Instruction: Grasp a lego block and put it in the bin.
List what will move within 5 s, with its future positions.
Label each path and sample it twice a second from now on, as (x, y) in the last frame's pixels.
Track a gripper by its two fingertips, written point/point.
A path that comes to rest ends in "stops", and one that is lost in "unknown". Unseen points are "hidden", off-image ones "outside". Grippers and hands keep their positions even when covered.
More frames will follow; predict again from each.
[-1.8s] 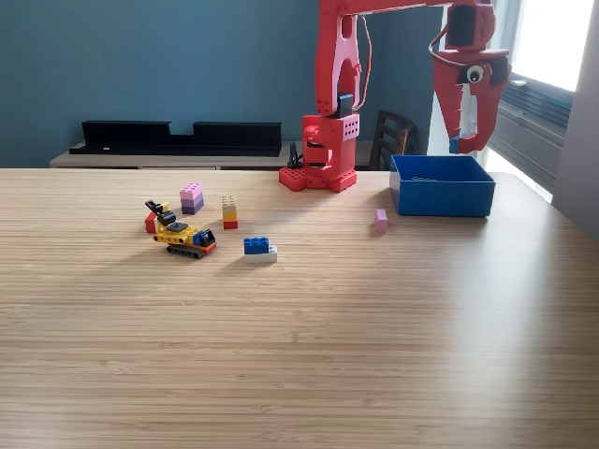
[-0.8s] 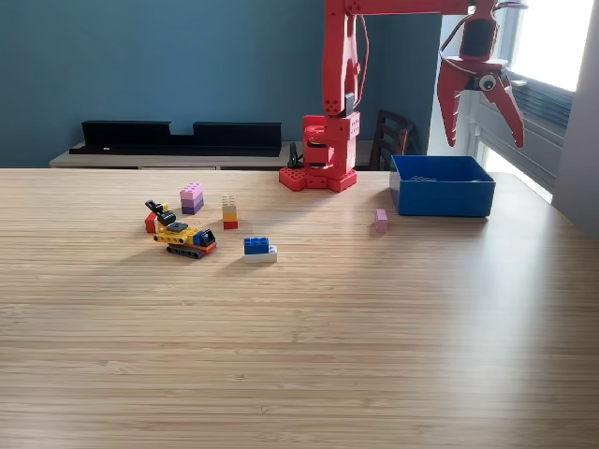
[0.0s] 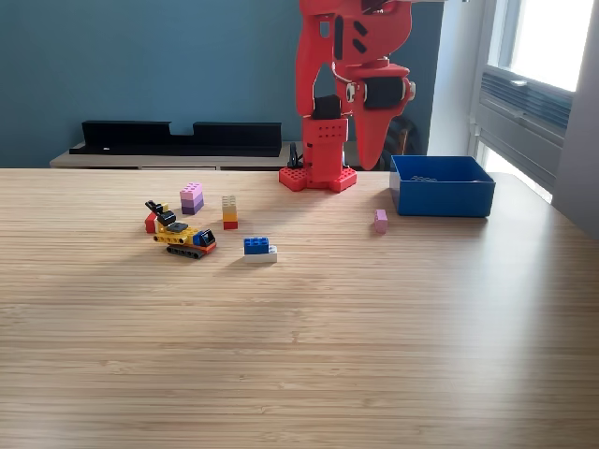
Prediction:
gripper: (369, 170)/(369, 170) (348, 173)/(348, 173) (381, 177)/(381, 177) (397, 185)/(401, 187) (388, 194)/(434, 210) (375, 194)/(421, 209) (371, 195)/(416, 210) (372, 187)/(422, 200) (372, 197)/(417, 205) (368, 220)/(408, 230) (374, 238)/(386, 243)

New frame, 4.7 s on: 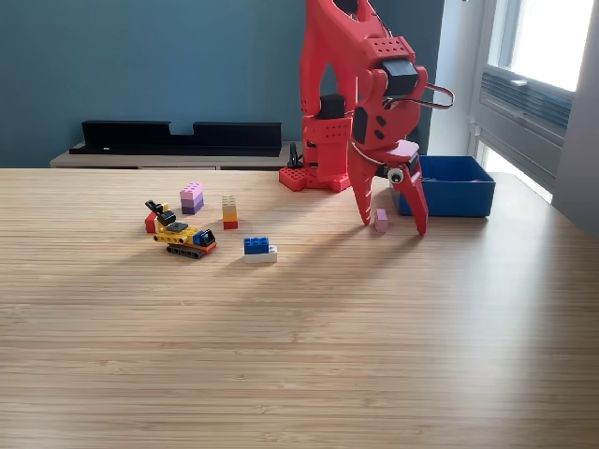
gripper: (368, 229)/(407, 242) (380, 237)/(380, 237) (385, 222)/(385, 222) (408, 199)/(408, 199) (409, 200)/(409, 200) (406, 200)/(406, 201) (387, 200)/(401, 208) (376, 196)/(408, 210) (370, 201)/(402, 213) (381, 210)/(413, 220) (377, 210)/(409, 220)

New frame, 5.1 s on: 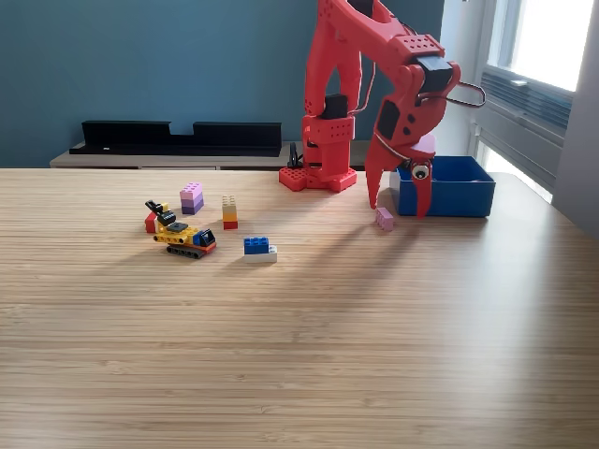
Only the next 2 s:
small pink lego brick: (385, 219) (389, 219) (386, 218) (411, 193) (449, 162)
gripper: (377, 213)/(409, 223) (377, 228)/(403, 235) (377, 228)/(381, 229) (390, 217)/(395, 219) (447, 165)/(452, 166)

